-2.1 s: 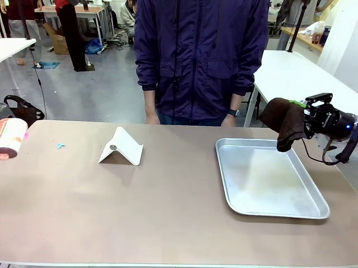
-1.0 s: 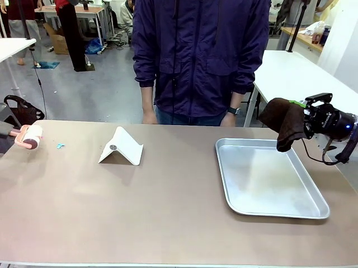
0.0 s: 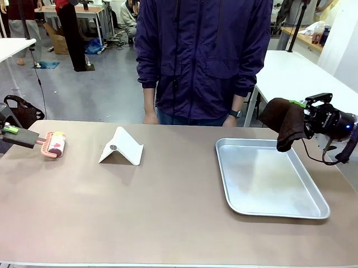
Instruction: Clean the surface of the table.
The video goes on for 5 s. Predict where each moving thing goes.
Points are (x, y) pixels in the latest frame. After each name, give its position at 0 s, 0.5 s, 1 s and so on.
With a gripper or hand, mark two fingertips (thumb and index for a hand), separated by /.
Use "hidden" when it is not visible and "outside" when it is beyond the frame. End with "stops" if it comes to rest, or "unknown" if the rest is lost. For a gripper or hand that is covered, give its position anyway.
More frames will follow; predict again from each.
pink lint roller with black handle: (40, 142) (46, 132) (51, 122) (11, 128) (3, 142) (2, 155) (2, 155) (2, 155) (28, 147) (83, 125) (126, 113)
dark brown cloth: (284, 121) (284, 121) (284, 121) (284, 121) (284, 121) (284, 121) (284, 121) (284, 121) (250, 113) (203, 129) (176, 154)
hand on the left: (157, 128)/(152, 135) (161, 129)/(156, 135) (164, 129)/(160, 136) (168, 126)/(163, 133) (165, 126)/(160, 133) (160, 127)/(156, 134) stops
robot's left gripper: (16, 133)/(14, 137) (33, 132)/(31, 136) (27, 116)/(26, 121) outside outside outside outside outside outside (54, 97)/(54, 104) (114, 97)/(111, 103)
robot's right gripper: (289, 107)/(291, 103) (289, 107)/(291, 103) (289, 107)/(291, 103) (289, 107)/(291, 103) (289, 107)/(291, 103) (289, 107)/(291, 103) (289, 107)/(291, 103) (289, 107)/(291, 103) (262, 99)/(263, 95) (194, 107)/(194, 103) (173, 144)/(171, 141)

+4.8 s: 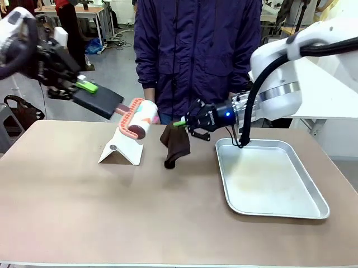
pink lint roller with black handle: (119, 111) (131, 117) (126, 125) (125, 128) (125, 131) (126, 138) (125, 140) stops
dark brown cloth: (175, 143) (179, 166) (186, 168) (189, 169) (189, 169) (189, 169) (189, 169) (189, 169) (191, 171) (193, 172) (195, 174)
blue paper scrap: (139, 108) (149, 118) (142, 126) (140, 129) (139, 132) (138, 138) (137, 142) (141, 143) stops
hand on the right: (218, 130)/(221, 136) (218, 130)/(220, 136) (218, 130)/(220, 136) (218, 130)/(221, 136) (220, 130)/(222, 136) (221, 130)/(224, 137) (224, 131)/(227, 138) stops
robot's left gripper: (96, 92)/(94, 98) (117, 101)/(113, 105) (113, 109)/(109, 113) (112, 111)/(109, 115) (113, 111)/(109, 115) (117, 119)/(112, 122) (117, 123)/(111, 126) (119, 123)/(112, 127) (120, 123)/(106, 129) (117, 113)/(96, 123) (107, 109)/(85, 121)
robot's right gripper: (175, 130)/(174, 127) (179, 152)/(178, 149) (192, 157)/(190, 155) (196, 159)/(193, 157) (195, 159)/(193, 157) (195, 159)/(193, 157) (195, 159)/(193, 157) (195, 159)/(193, 157) (198, 163)/(191, 155) (204, 166)/(188, 150) (220, 164)/(197, 152)

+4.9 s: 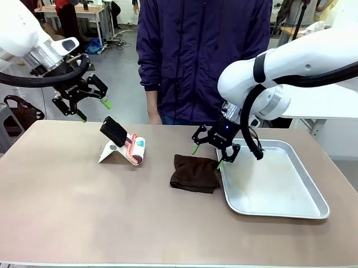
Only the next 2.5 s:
robot's left gripper: (110, 109)/(88, 121) (82, 114)/(66, 130) (35, 113)/(37, 135) (10, 94)/(24, 118) stops
robot's right gripper: (216, 167)/(194, 153) (230, 146)/(207, 129) (264, 142)/(257, 110) (282, 146)/(290, 113) (281, 149)/(288, 116) (281, 149)/(289, 116)

